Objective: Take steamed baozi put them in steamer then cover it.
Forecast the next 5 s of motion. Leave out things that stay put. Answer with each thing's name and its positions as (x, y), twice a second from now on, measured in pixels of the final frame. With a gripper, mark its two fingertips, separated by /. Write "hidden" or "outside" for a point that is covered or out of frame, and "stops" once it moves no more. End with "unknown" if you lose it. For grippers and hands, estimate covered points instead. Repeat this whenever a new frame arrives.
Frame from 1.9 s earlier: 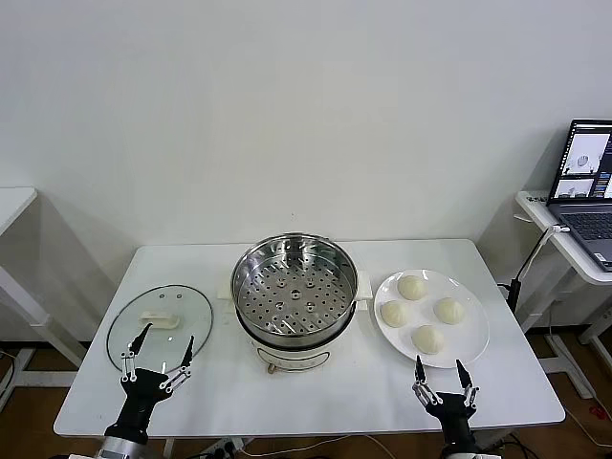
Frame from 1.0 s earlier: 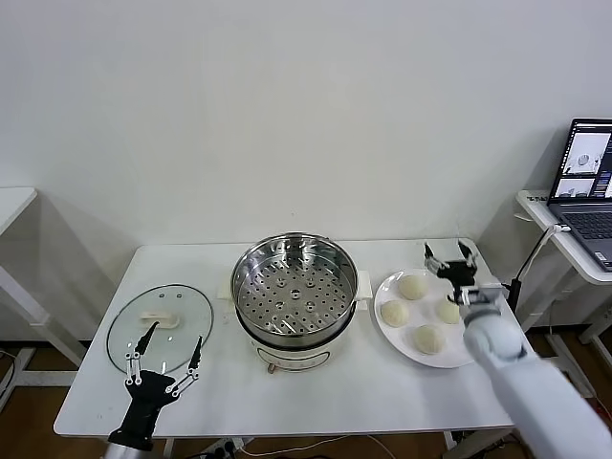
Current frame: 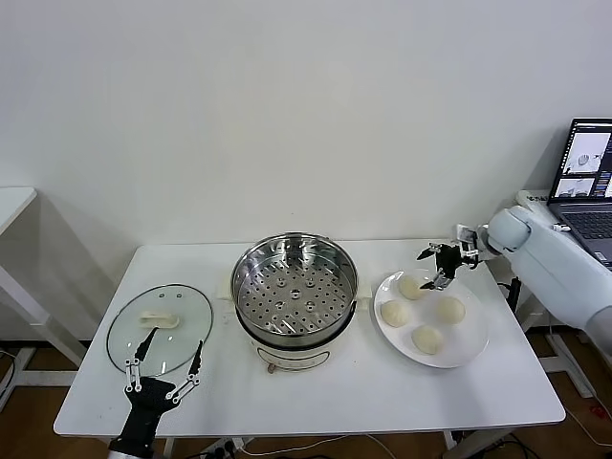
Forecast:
white baozi: (412, 287) (412, 287) (410, 287) (407, 286) (394, 252) (352, 255) (311, 259) (299, 263) (295, 267) stops
robot's right gripper: (425, 264)/(429, 293) (421, 269)/(428, 297) (416, 274)/(423, 301) (414, 275)/(420, 297) (382, 234)/(398, 254) (319, 229)/(345, 240) (295, 257)/(322, 262) (286, 267)/(316, 271) (304, 245)/(339, 255) (386, 250)/(409, 278) (399, 284)/(412, 313)

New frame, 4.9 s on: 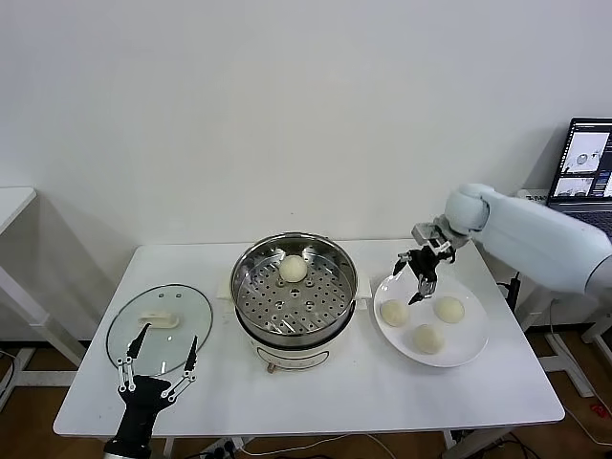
white baozi: (394, 313) (394, 313) (393, 312) (399, 297) (349, 289) (300, 280) (271, 288) (265, 298) stops
robot's right gripper: (400, 280)/(414, 309) (396, 296)/(406, 324) (394, 301)/(403, 326) (398, 282)/(408, 304) (350, 239)/(364, 262) (291, 260)/(304, 282) (270, 281)/(282, 304) (263, 287)/(279, 316) (299, 260)/(316, 290) (410, 264)/(427, 295) (429, 308)/(444, 339)

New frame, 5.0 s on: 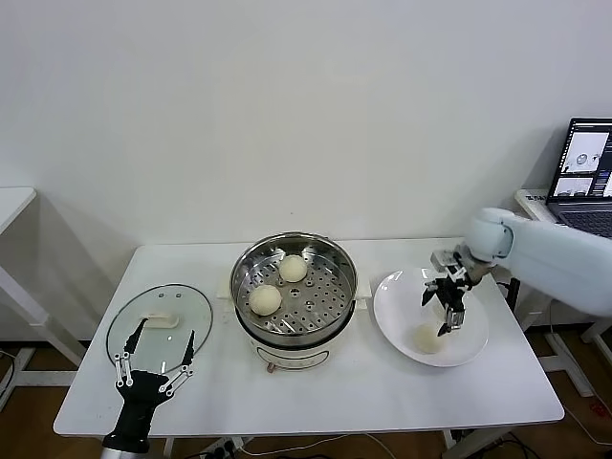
white baozi: (428, 339) (413, 311) (398, 284) (382, 256) (320, 273) (307, 304) (307, 316) stops
robot's right gripper: (429, 308)/(444, 339) (425, 324)/(439, 355) (425, 319)/(437, 342) (365, 248)/(388, 269) (300, 280)/(331, 283) (298, 313)/(328, 306) (299, 324)/(329, 314) (296, 311)/(332, 301) (356, 239)/(389, 259) (449, 253)/(465, 283) (457, 286)/(468, 315)

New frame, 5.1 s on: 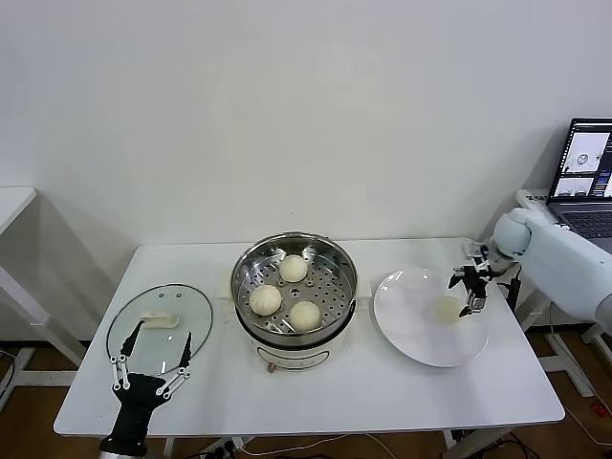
white baozi: (449, 310) (447, 310) (409, 287) (371, 263) (341, 258) (325, 279) (325, 281) stops
robot's left gripper: (140, 324)/(190, 336) (139, 326)/(189, 337) (139, 324)/(189, 336) (142, 321)/(192, 333) (138, 321)/(189, 332) (135, 321)/(187, 332) (135, 320)/(186, 331) (134, 320)/(186, 330) (132, 316)/(184, 327) (121, 307)/(171, 318) (126, 304)/(158, 322)
robot's right gripper: (456, 289)/(465, 318) (450, 298)/(458, 322) (448, 283)/(455, 304) (383, 233)/(395, 255) (337, 249)/(352, 271) (326, 270)/(340, 291) (323, 273)/(339, 298) (321, 265)/(339, 293) (322, 250)/(338, 282) (326, 166)/(313, 204) (416, 182)/(380, 198)

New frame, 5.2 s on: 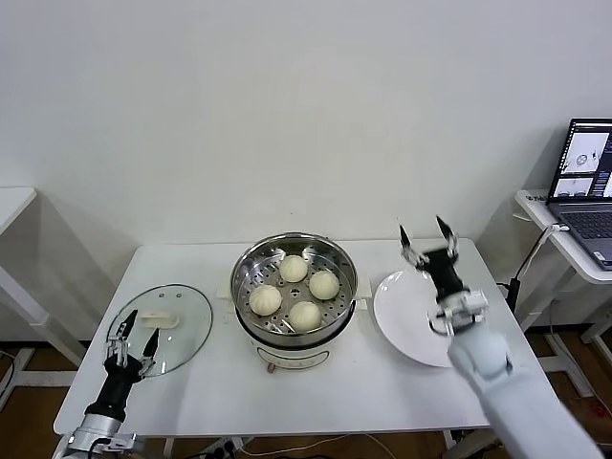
glass lid with white handle: (160, 330) (160, 330) (160, 330) (160, 330) (160, 330) (161, 329) (155, 325) (138, 299) (166, 263) (243, 264) (275, 276)
robot's left gripper: (135, 311)/(159, 330) (149, 312)/(160, 332) (149, 303)/(156, 323) (148, 298)/(156, 318) (147, 294)/(157, 315) (153, 298)/(159, 314) (157, 305)/(158, 309) (129, 281)/(130, 284) (140, 225)/(143, 228) (243, 232)/(245, 236) (273, 244)/(274, 247)
robot's right gripper: (443, 221)/(405, 229) (452, 284)/(415, 285) (447, 301)/(410, 301) (446, 308)/(409, 308) (447, 309)/(410, 309) (448, 307)/(410, 307) (446, 305)/(408, 305) (446, 304)/(408, 304) (452, 306)/(414, 305) (456, 310)/(418, 309) (450, 311)/(412, 310)

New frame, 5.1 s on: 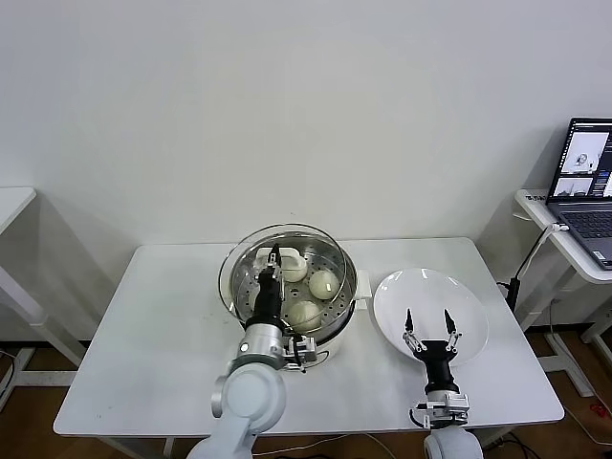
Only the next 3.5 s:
robot's left gripper: (276, 244)/(277, 248) (289, 245)/(290, 249) (293, 250)/(294, 253) (292, 252)/(292, 256) (291, 253)/(291, 259) (288, 249)/(291, 271) (240, 245)/(258, 272) (177, 270)/(216, 288)

